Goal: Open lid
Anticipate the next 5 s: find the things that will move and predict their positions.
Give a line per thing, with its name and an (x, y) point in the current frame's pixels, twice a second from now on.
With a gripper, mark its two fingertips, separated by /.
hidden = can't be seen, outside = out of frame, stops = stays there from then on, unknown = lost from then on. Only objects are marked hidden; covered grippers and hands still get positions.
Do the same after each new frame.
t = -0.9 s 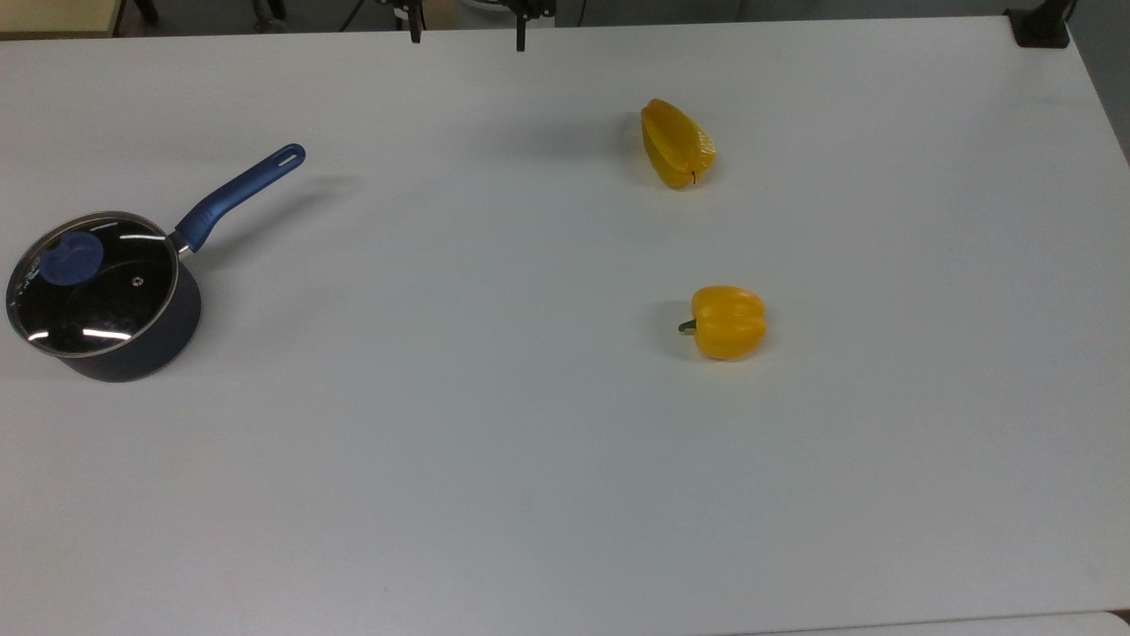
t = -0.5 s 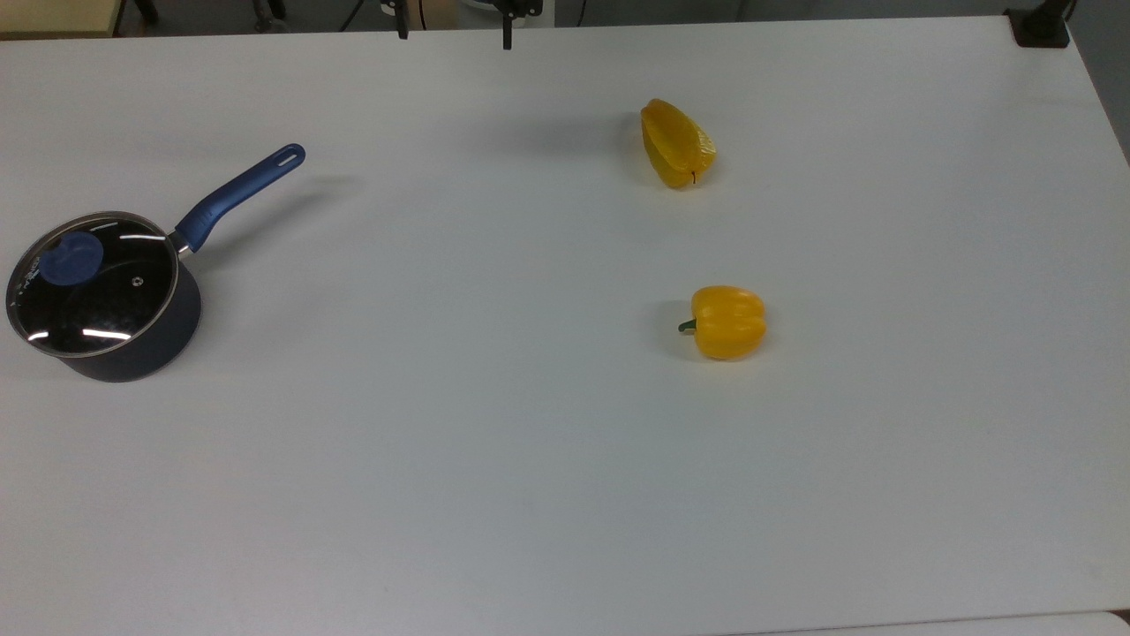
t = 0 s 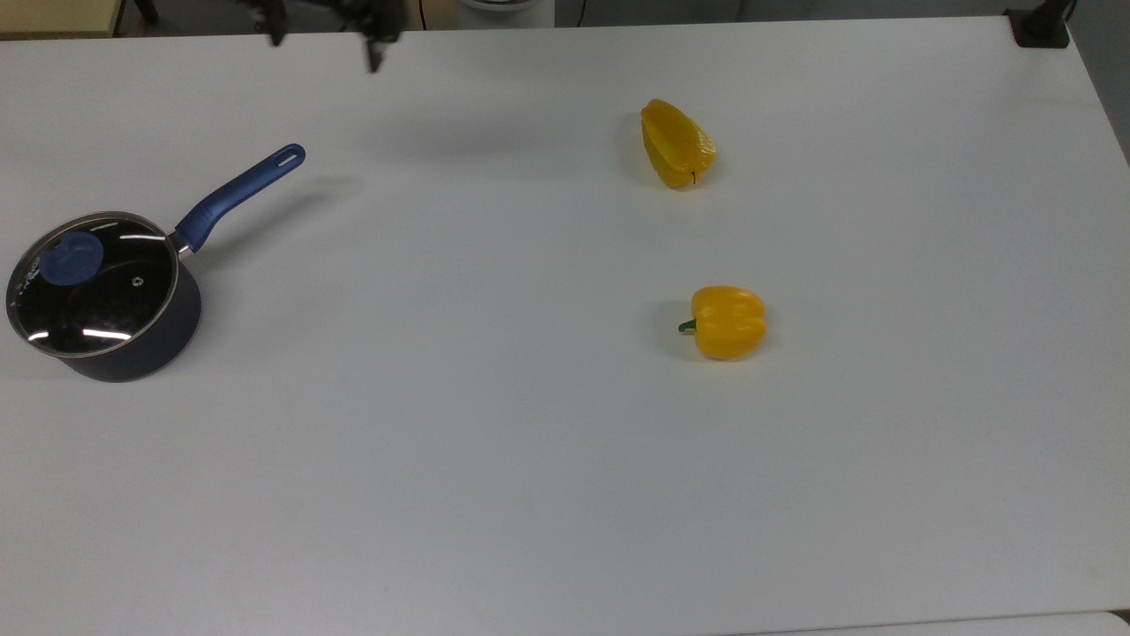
glass lid with blue knob: (92, 284) (92, 284) (92, 284) (92, 284) (88, 283) (86, 282) (128, 281) (277, 288) (401, 306) (469, 342) (509, 364)
gripper: (284, 43)/(373, 68) (112, 114)/(185, 154) (43, 191)/(108, 235) (37, 208)/(99, 252) (47, 230)/(105, 273) (56, 245)/(94, 274) (35, 231)/(75, 260) (191, 241)/(238, 264) (398, 278)/(450, 290) (476, 337)/(528, 342) (482, 342)/(542, 349)

